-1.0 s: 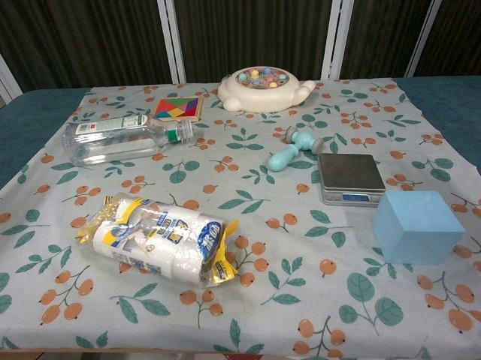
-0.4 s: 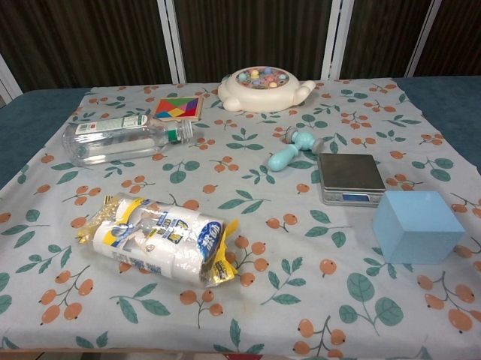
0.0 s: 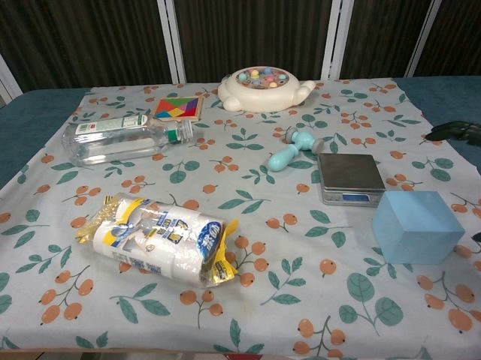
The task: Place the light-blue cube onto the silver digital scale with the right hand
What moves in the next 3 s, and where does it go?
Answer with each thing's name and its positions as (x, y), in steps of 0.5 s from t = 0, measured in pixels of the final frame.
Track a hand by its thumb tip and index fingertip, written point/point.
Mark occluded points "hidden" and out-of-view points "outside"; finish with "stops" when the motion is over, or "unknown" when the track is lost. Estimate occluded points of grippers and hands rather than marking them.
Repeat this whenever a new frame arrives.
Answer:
light-blue cube: (416, 227) (416, 227) (413, 181) (390, 139) (363, 146) (352, 150) (350, 151)
right robot hand: (472, 238)/(426, 137) (422, 250)/(380, 174) (410, 198)/(400, 148) (386, 152)/(381, 107) (379, 152)/(367, 101) (438, 143)/(422, 59) outside

